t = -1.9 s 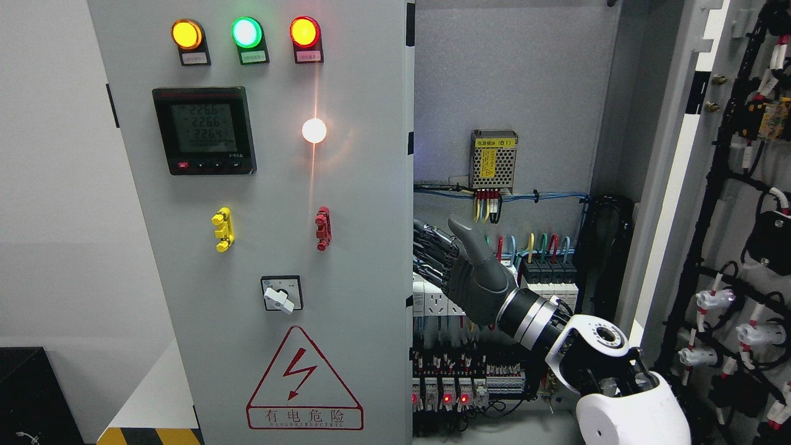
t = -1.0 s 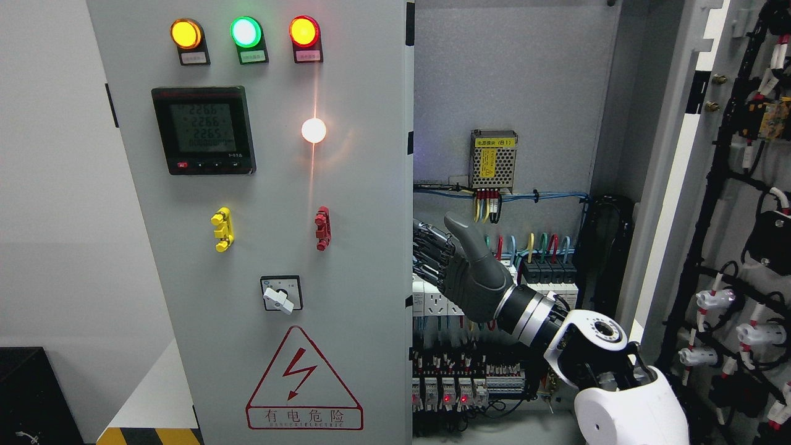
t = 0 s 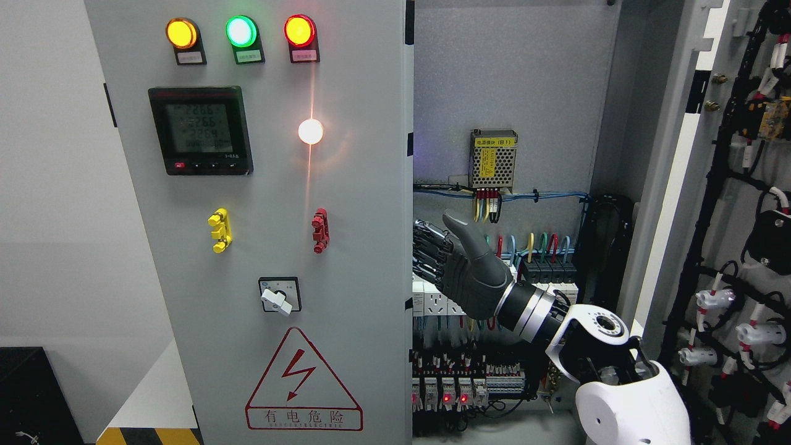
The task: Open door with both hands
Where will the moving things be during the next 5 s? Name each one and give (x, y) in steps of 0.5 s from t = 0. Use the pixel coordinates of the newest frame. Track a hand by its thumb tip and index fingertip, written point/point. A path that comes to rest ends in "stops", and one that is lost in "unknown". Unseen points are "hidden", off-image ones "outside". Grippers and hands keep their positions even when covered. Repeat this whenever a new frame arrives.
grey cabinet door with indicator lights, meter and warning sign: (277, 210) (277, 210) (272, 210) (220, 212) (165, 213) (131, 213) (123, 213) stops
right robot hand: (444, 214)/(393, 214) (444, 214)/(393, 214) (435, 222)/(384, 224) (437, 226)/(383, 227) (435, 230)/(378, 231) (429, 239)/(372, 241) (416, 269)/(358, 271) (402, 322)/(343, 324) (376, 382)/(313, 383) (342, 420)/(277, 426) outside

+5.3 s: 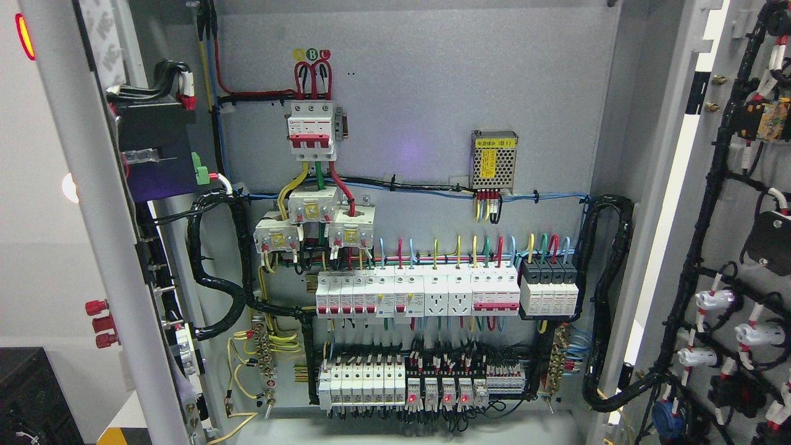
grey cabinet door with indicator lights, meter and warning sign: (121, 213) (101, 213) (85, 226) (81, 232) stops
right robot hand: outside outside outside outside (318, 436)/(254, 442) (384, 444)/(330, 441) (448, 444)/(394, 435) outside outside outside outside

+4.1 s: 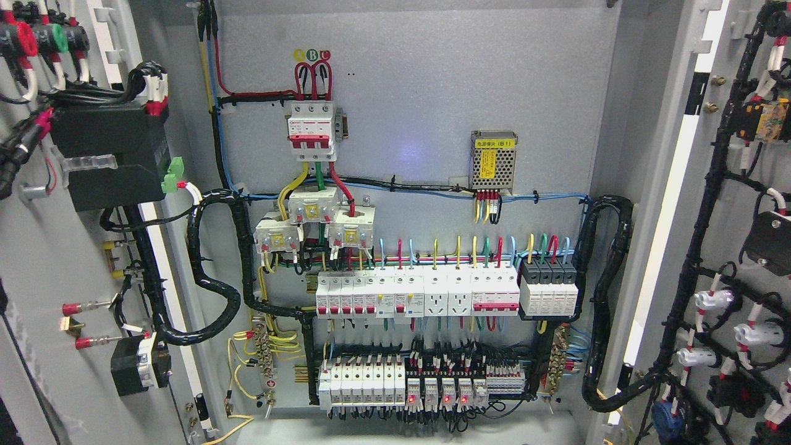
grey cabinet door with indicator lights, meter and warning sign: (80, 232) (80, 232) (80, 232) (80, 232) (79, 235) (78, 238) (76, 240) (74, 241) stops
left robot hand: outside outside outside outside outside outside (200, 444)/(196, 433) (159, 444)/(155, 433) (119, 444)/(115, 432) (85, 444)/(79, 427) (66, 441)/(49, 424)
right robot hand: outside outside outside (684, 418)/(656, 407) (710, 414)/(682, 402) (737, 410)/(708, 398) (759, 407)/(729, 394) outside outside outside outside

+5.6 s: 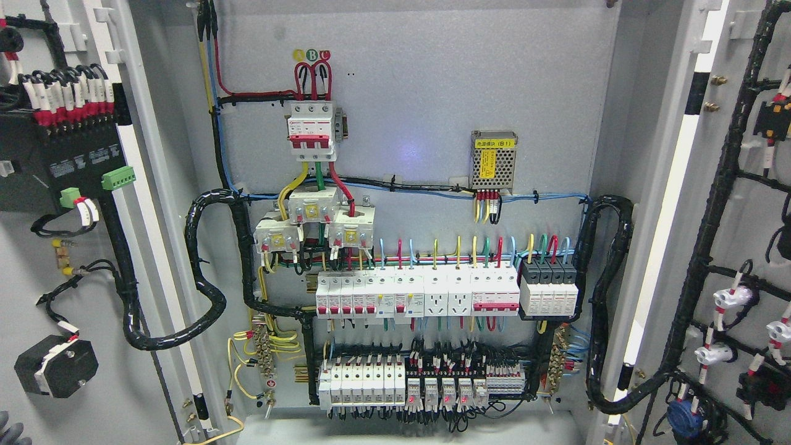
left robot hand: (28, 439)/(20, 425) (14, 443)/(6, 429) (14, 435)/(1, 419) outside outside outside outside outside outside outside outside

